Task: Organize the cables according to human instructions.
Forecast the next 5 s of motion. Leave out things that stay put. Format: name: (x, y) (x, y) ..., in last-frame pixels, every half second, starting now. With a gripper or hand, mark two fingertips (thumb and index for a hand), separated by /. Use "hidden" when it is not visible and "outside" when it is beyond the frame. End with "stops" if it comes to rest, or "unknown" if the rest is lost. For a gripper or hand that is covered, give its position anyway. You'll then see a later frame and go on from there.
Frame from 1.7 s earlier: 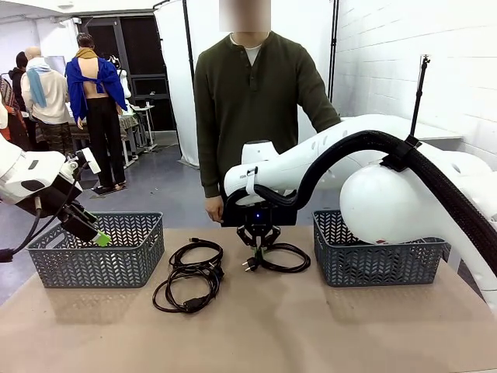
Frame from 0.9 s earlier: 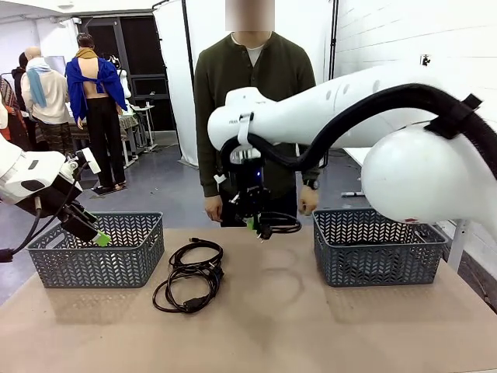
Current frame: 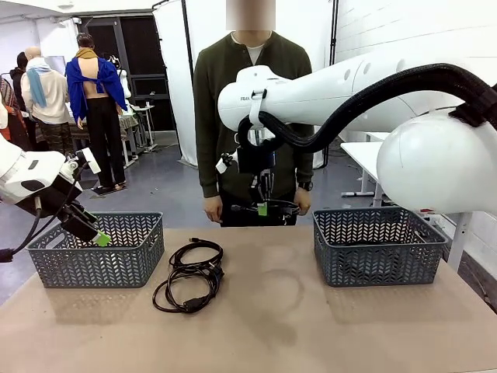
coiled black power cable: (269, 209) (269, 201) (284, 184) (324, 178) (352, 186) (362, 196) (369, 205) (372, 218) (370, 237) (368, 253) (368, 253)
robot's right gripper: (266, 212)/(264, 214) (266, 211)/(264, 213) (282, 185)/(281, 187) (324, 181)/(325, 183) (356, 189)/(357, 191) (371, 202)/(373, 205) (377, 213)/(378, 215) (373, 216)/(375, 219) (371, 214)/(374, 219) (368, 207)/(377, 221) (368, 201)/(378, 218)

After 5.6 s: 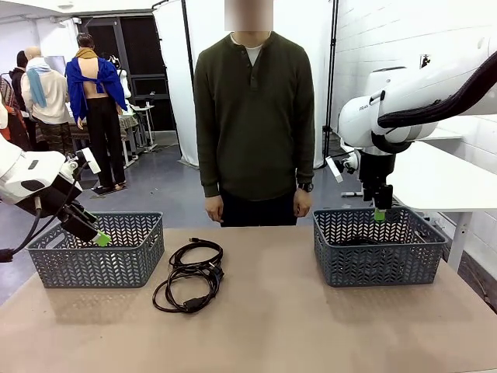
hand on the left: (221, 216)/(219, 222) (221, 215)/(220, 222) (221, 215)/(220, 221) (222, 215)/(220, 221) (223, 215)/(221, 221) (192, 213)/(188, 223) (155, 205)/(140, 214) (148, 203)/(130, 212) stops
hand on the right: (294, 211)/(298, 217) (294, 211)/(298, 217) (295, 211)/(298, 217) (296, 211)/(299, 216) (297, 211)/(300, 217) (297, 212)/(300, 217) (306, 211)/(308, 216) (317, 209)/(320, 215) (317, 210)/(321, 216) (308, 212)/(311, 218) (297, 215)/(300, 220)
robot's left gripper: (105, 243)/(94, 224) (105, 243)/(94, 224) (105, 243)/(94, 224) (105, 243)/(94, 224) (105, 243)/(94, 224) (105, 243)/(94, 224) (105, 243)/(94, 224) (105, 243)/(94, 224) (105, 243)/(94, 224) (105, 243)/(94, 224) (126, 247)/(117, 228)
robot's right gripper: (368, 201)/(378, 218) (355, 192)/(360, 209) (335, 190)/(328, 206) (326, 205)/(315, 226) (322, 220)/(309, 240) stops

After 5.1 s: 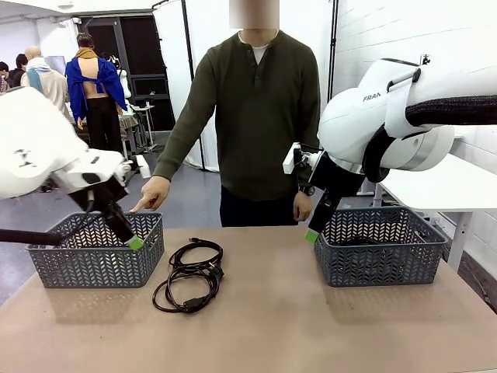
robot's left gripper: (134, 247)/(125, 228) (173, 251)/(162, 234) (180, 254)/(168, 237) (182, 255)/(171, 238) (195, 265)/(176, 251) (217, 276)/(193, 266) (224, 285)/(198, 275) (225, 286)/(199, 276) (223, 291)/(197, 281) (227, 293)/(199, 286) (231, 298)/(203, 290)

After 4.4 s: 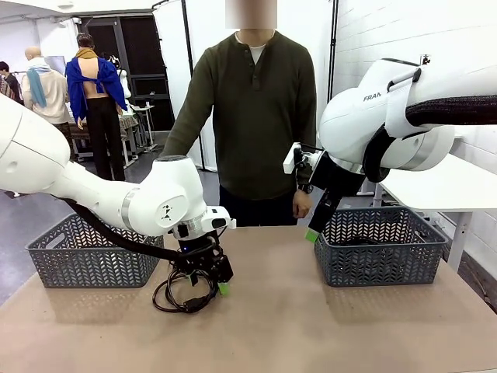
coiled black power cable: (189, 288) (189, 288) (189, 288) (189, 288) (190, 287) (191, 287) (189, 276) (183, 250) (156, 217) (134, 207) (134, 210)
hand on the left: (148, 205)/(130, 212) (148, 205)/(130, 212) (148, 205)/(130, 212) (148, 205)/(130, 212) (148, 205)/(131, 212) (148, 205)/(131, 212) (187, 210)/(180, 216) (212, 212)/(209, 218) stops
robot's left gripper: (226, 293)/(198, 285) (231, 297)/(202, 290) (231, 301)/(203, 293) (229, 301)/(207, 295) (221, 299)/(213, 296) (219, 299)/(215, 297) (219, 288)/(214, 287) (214, 265)/(208, 263) (180, 227)/(176, 225) (133, 220)/(132, 217) (134, 222)/(133, 219)

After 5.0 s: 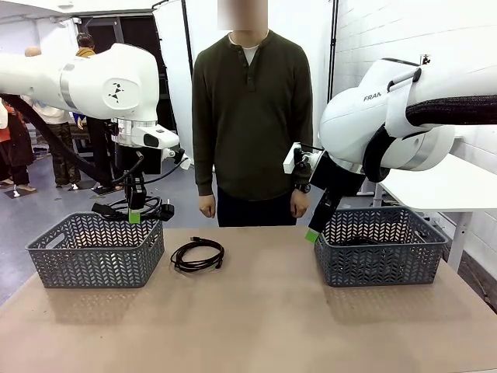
coiled black power cable: (134, 210) (133, 210) (114, 204) (102, 206) (98, 210) (100, 214) (101, 217) (100, 252) (99, 259) stops
robot's left gripper: (134, 222)/(133, 219) (134, 222)/(133, 219) (114, 216)/(114, 213) (99, 219)/(100, 216) (94, 224)/(95, 221) (97, 228)/(98, 225) (97, 231)/(99, 228) (97, 231)/(102, 222) (96, 229)/(105, 212) stops

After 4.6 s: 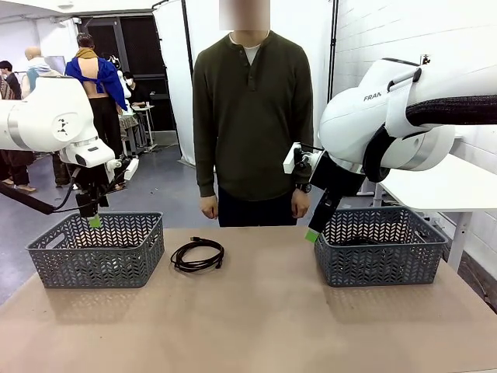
hand on the left: (217, 214)/(214, 219) (217, 214)/(214, 219) (218, 214)/(215, 220) (219, 214)/(216, 220) (219, 214)/(216, 220) (219, 214)/(216, 220) (221, 214)/(218, 219) (230, 209)/(227, 214) (232, 208)/(228, 214) (223, 211)/(219, 217) (220, 212)/(216, 217)
hand on the right: (293, 213)/(296, 218) (293, 213)/(296, 218) (294, 212)/(297, 218) (294, 212)/(297, 218) (296, 211)/(299, 217) (306, 210)/(309, 216) (350, 204)/(368, 205) stops
robot's left gripper: (96, 227)/(105, 208) (96, 227)/(105, 209) (111, 226)/(116, 207) (135, 240)/(134, 220) (151, 258)/(148, 236) stops
robot's right gripper: (322, 219)/(310, 239) (322, 219)/(310, 239) (322, 219)/(310, 239) (322, 219)/(310, 239) (322, 219)/(310, 239) (322, 219)/(310, 239) (322, 219)/(310, 239) (322, 219)/(310, 239) (322, 219)/(310, 239) (322, 219)/(310, 239) (307, 208)/(286, 223)

